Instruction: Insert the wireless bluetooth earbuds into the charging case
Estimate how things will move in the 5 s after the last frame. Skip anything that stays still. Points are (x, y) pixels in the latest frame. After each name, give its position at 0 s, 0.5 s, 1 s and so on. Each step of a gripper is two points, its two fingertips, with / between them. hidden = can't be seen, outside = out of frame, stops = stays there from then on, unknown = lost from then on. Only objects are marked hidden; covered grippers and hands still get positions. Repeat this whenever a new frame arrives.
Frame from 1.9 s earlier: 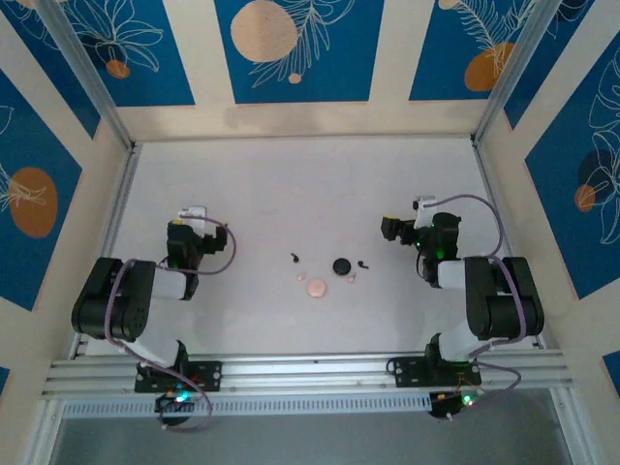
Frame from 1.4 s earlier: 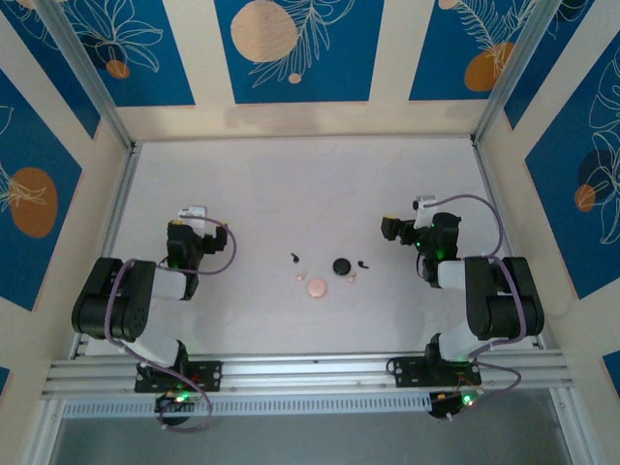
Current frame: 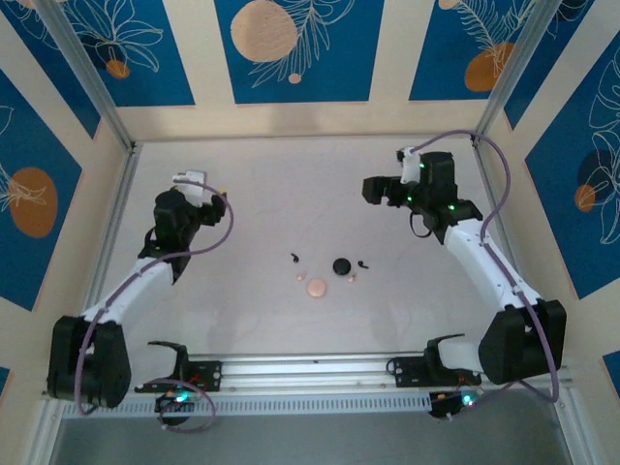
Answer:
black round charging case: (341, 266) (341, 266) (341, 266) (342, 266) (340, 264) (325, 251) (311, 239) (299, 237) (297, 237) (297, 237) (303, 240)
robot's left gripper: (193, 188)/(220, 192) (222, 227)/(246, 233) (219, 234)/(244, 239) (219, 239)/(243, 244) (219, 239)/(244, 244) (251, 242)/(267, 251) (281, 245)/(291, 260) (288, 240)/(298, 254) (290, 235)/(300, 249) (295, 239)/(300, 246) (298, 243)/(301, 247)
robot's right gripper: (367, 185)/(399, 183) (335, 257)/(358, 258) (329, 263)/(353, 263) (332, 267)/(354, 266) (336, 268)/(350, 267) (324, 246)/(337, 246) (307, 234)/(317, 235) (294, 238)/(302, 238) (291, 240)/(299, 240) (291, 239)/(299, 239) (304, 241)/(318, 233)

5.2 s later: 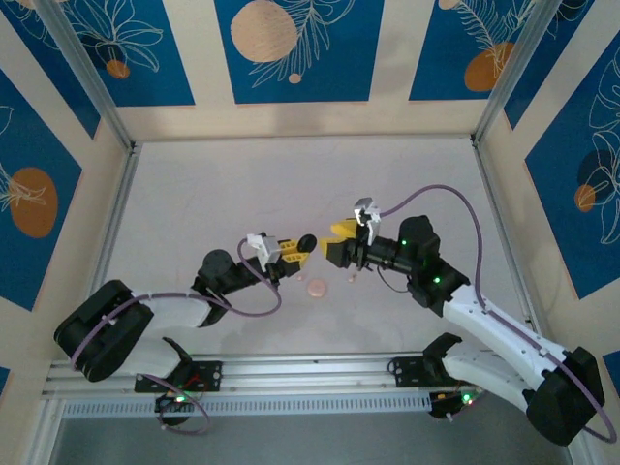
black round charging case: (306, 243) (309, 248) (311, 254) (313, 257) (314, 257) (316, 256) (315, 255) (314, 257) (314, 258) stops
robot's left gripper: (304, 247)/(306, 251) (311, 256)/(312, 260) (311, 259)/(311, 263) (311, 260)/(311, 265) (311, 255)/(311, 268) (310, 249)/(311, 268) (310, 249)/(311, 268) (305, 248)/(309, 269) (308, 250)/(310, 268) (309, 256)/(310, 267) (307, 260)/(308, 264)
robot's right gripper: (321, 240)/(331, 228) (326, 265)/(329, 245) (321, 263)/(319, 246) (320, 264)/(317, 251) (318, 256)/(318, 254) (320, 257)/(321, 255) (321, 255)/(321, 253) (334, 249)/(335, 246) (321, 262)/(322, 259) (319, 261)/(320, 259) (320, 267)/(324, 248)

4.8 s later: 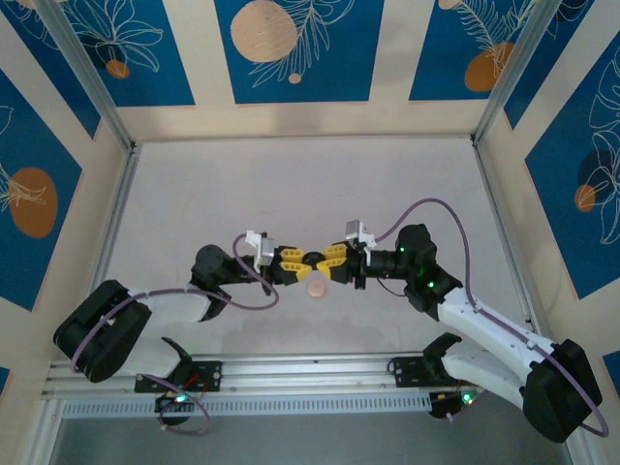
black round charging case: (314, 261) (303, 260) (294, 276) (296, 273) (305, 267) (305, 267) (304, 267) (301, 268) (297, 270) (300, 271) (306, 269)
robot's left gripper: (310, 260)/(310, 265) (299, 259)/(300, 264) (290, 275)/(290, 280) (289, 274)/(290, 279) (290, 262)/(295, 284) (296, 257)/(300, 279) (298, 259)/(301, 274) (299, 264)/(301, 272) (294, 266)/(295, 272) (291, 271)/(292, 277) (291, 262)/(295, 282)
robot's right gripper: (319, 263)/(320, 257) (318, 262)/(322, 241) (304, 280)/(302, 261) (296, 278)/(294, 269) (312, 267)/(311, 263) (311, 266)/(310, 261) (308, 269)/(306, 264) (307, 268)/(305, 262) (308, 273)/(305, 256) (299, 277)/(296, 264) (305, 272)/(304, 267)

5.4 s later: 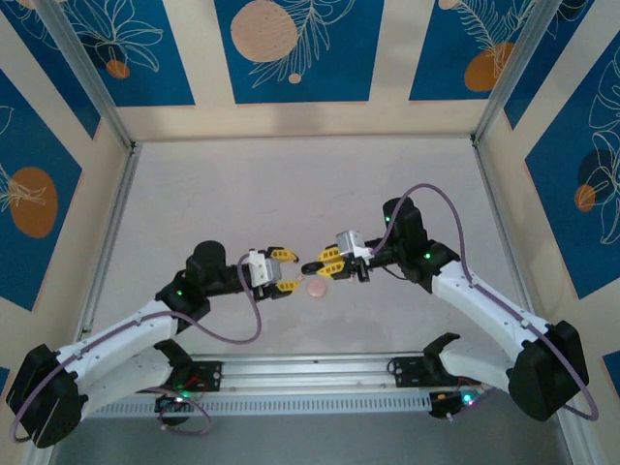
black round charging case: (312, 268) (308, 268) (306, 265) (302, 266) (300, 267) (305, 265) (305, 266) (304, 265) (303, 261) (303, 259) (298, 261)
robot's right gripper: (318, 269)/(317, 264) (314, 269)/(313, 264) (313, 274)/(310, 259) (305, 275)/(303, 255) (300, 273)/(297, 261) (308, 264)/(307, 257) (309, 269)/(307, 262) (307, 266)/(305, 260) (308, 261)/(306, 244) (312, 249)/(313, 232) (340, 222)/(349, 215)

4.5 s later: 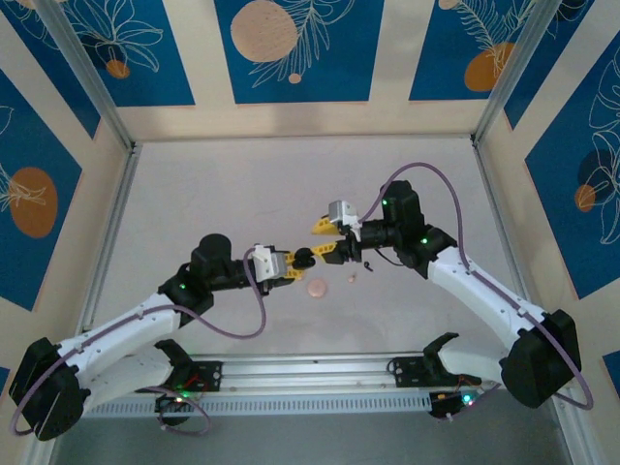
black round charging case: (303, 259) (298, 261) (301, 263) (302, 268) (302, 268) (302, 268) (302, 267) (305, 260) (312, 245) (316, 234) (316, 231)
black earbud: (368, 266) (368, 266) (368, 266) (368, 266) (368, 266) (369, 266) (367, 263) (364, 257) (341, 229) (332, 229) (323, 230)
robot's left gripper: (302, 264)/(303, 269) (296, 266)/(298, 270) (299, 268)/(301, 272) (301, 273)/(302, 278) (300, 274)/(301, 278) (300, 274)/(301, 278) (300, 274)/(301, 279) (302, 263)/(304, 268) (313, 250)/(315, 254) (317, 239)/(319, 243) (316, 237)/(319, 241)
robot's right gripper: (313, 249)/(313, 232) (341, 222)/(350, 215) (363, 245)/(375, 242) (360, 257)/(371, 253) (362, 266)/(371, 262) (363, 266)/(370, 262) (365, 265)/(369, 263) (360, 241)/(364, 240) (349, 226)/(352, 225) (333, 223)/(336, 221) (326, 224)/(328, 222)

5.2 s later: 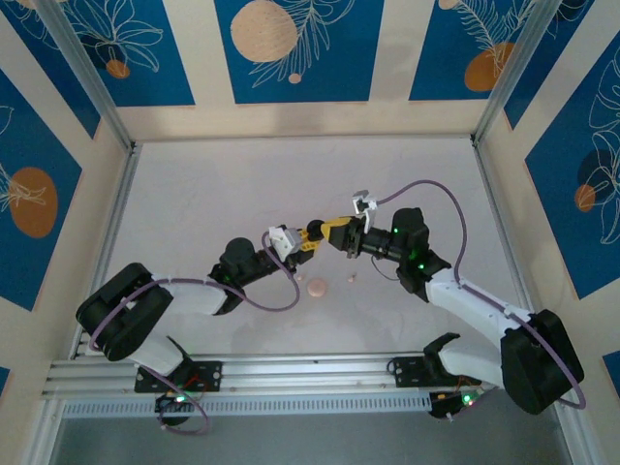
black round charging case: (316, 231) (316, 230) (316, 230) (299, 225) (257, 221) (235, 226) (231, 228) (231, 228) (232, 229) stops
black earbud: hidden hidden hidden (294, 258) (294, 258) (294, 258) (295, 258) (297, 258) (311, 261) (342, 264) (347, 263)
robot's left gripper: (316, 236)/(319, 240) (316, 235)/(319, 239) (317, 235)/(319, 239) (296, 227)/(299, 231) (258, 227)/(261, 229) (236, 233)/(240, 234) (232, 234)/(236, 234) (232, 234)/(235, 234) (233, 236)/(237, 236) stops
robot's right gripper: (323, 227)/(325, 225) (322, 226)/(324, 224) (320, 228)/(326, 223) (326, 220)/(333, 214) (310, 224)/(321, 223) (292, 251)/(303, 249) (292, 259)/(301, 257) (295, 258)/(301, 256) (309, 261)/(314, 260) (343, 262)/(351, 260) (336, 242)/(346, 240)

